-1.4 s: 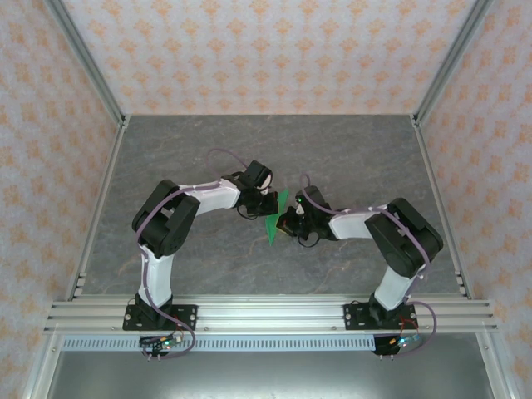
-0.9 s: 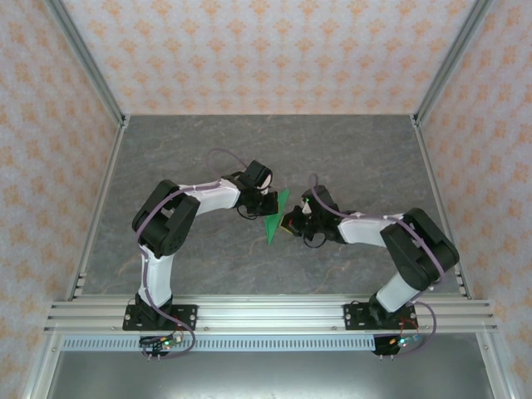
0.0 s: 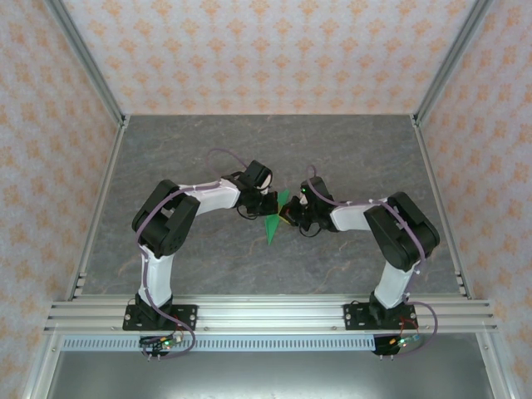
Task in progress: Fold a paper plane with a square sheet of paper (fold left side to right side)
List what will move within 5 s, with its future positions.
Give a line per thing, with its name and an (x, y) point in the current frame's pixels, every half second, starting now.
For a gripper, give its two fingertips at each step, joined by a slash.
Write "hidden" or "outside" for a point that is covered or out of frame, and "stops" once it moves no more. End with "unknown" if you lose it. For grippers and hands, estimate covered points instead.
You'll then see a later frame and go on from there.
robot's left gripper: (275, 211)/(275, 211) (274, 210)/(274, 210) (265, 190)/(266, 189) (281, 225)/(281, 225) (271, 236)/(271, 236) (272, 236)/(272, 236) (272, 236)/(272, 236) (272, 235)/(272, 235) (272, 234)/(272, 234) (271, 235)/(271, 235) (252, 212)/(261, 212)
robot's right gripper: (280, 215)/(280, 215) (278, 216)/(279, 216) (278, 215)/(278, 216) (277, 215)/(277, 216) (277, 215)/(277, 215) (273, 216)/(273, 216) (273, 222)/(273, 222) (273, 219)/(274, 219) (277, 209)/(277, 209) (293, 188)/(294, 188) (289, 188)/(301, 192)

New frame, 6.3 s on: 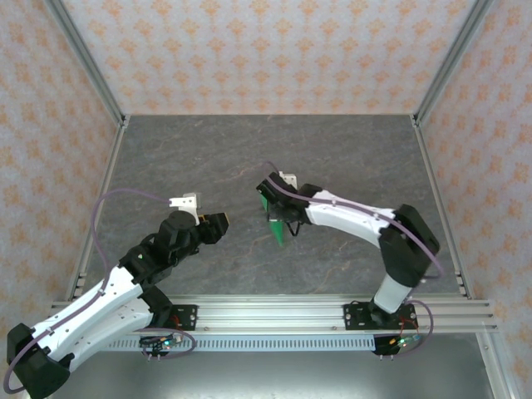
green folded paper: (274, 214) (277, 219) (280, 224) (282, 227) (282, 228) (282, 198) (285, 186) stops
robot's left gripper: (209, 216)/(224, 215) (209, 217)/(224, 215) (204, 218)/(223, 215) (201, 217)/(224, 214) (201, 217)/(224, 214) (200, 217)/(223, 214) (202, 218)/(225, 216) (195, 215)/(220, 213) (155, 200)/(186, 191) (133, 209)/(163, 197) (145, 193)/(174, 185)
robot's right gripper: (281, 209)/(281, 209) (286, 225)/(290, 225) (286, 212)/(298, 212) (277, 229)/(292, 229) (278, 233)/(290, 233) (281, 209)/(282, 209) (285, 193)/(286, 193) (285, 194)/(293, 194) (321, 180)/(349, 181) (376, 204)/(405, 216) (369, 183)/(397, 194)

